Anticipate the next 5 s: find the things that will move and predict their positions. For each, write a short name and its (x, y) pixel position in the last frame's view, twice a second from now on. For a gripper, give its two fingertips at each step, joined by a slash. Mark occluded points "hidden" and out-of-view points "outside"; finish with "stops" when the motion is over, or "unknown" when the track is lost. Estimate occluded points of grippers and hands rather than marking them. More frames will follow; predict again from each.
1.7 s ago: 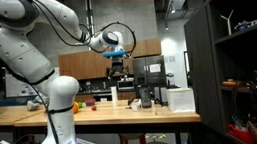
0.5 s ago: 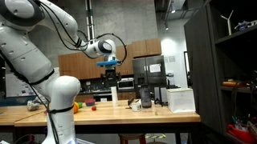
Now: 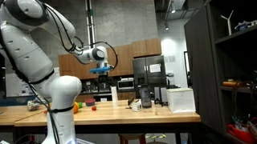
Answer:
gripper: (110, 92)/(100, 92) (105, 95)/(95, 96) (105, 97)/(95, 98) (104, 96)/(96, 97) (103, 97)/(95, 97) (101, 97)/(94, 97) (99, 96)/(91, 96) stops

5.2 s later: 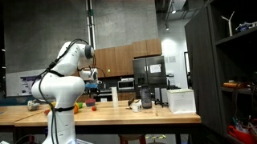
grey bowl with pink rim: (90, 103) (90, 103) (90, 103) (91, 103) (92, 103) (95, 104) (98, 105) stops
gripper: (98, 98)/(91, 98) (97, 100)/(90, 100) (97, 102)/(90, 102) (99, 103)/(92, 103) (102, 102)/(95, 103) (105, 102)/(98, 103) (109, 103)/(102, 104) (110, 102)/(103, 103) (106, 98)/(99, 98) (100, 95)/(93, 95) (94, 95)/(87, 96)

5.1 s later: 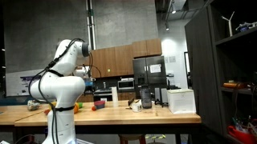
green bowl: (79, 105) (79, 105) (79, 105) (79, 105) (79, 105) (79, 105) (79, 105) (80, 105) (85, 103) (90, 99) (96, 96)
gripper: (93, 96)/(86, 96) (87, 98)/(79, 99) (83, 99)/(75, 100) (83, 100)/(76, 101) (84, 101)/(78, 103) (84, 103)/(79, 104) (82, 104)/(81, 104) (83, 103)/(82, 103) (89, 101)/(89, 101) (96, 98)/(95, 98) (101, 94)/(101, 94)

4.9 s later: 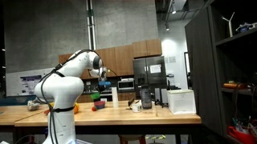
green bowl: (96, 96) (99, 94) (100, 93) (100, 92) (99, 92) (98, 92) stops
gripper: (100, 94)/(100, 94) (104, 92)/(104, 92) (105, 91)/(104, 91) (105, 91)/(105, 91) (105, 91)/(105, 91) (104, 91)/(104, 91) (103, 93)/(103, 93) (104, 94)/(103, 94) (105, 93)/(104, 93) (103, 94)/(103, 94) (104, 92)/(103, 92)

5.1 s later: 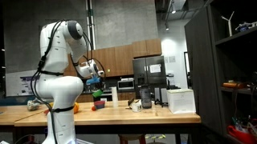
green bowl: (97, 93) (97, 94) (98, 94) (100, 95) (101, 95) stops

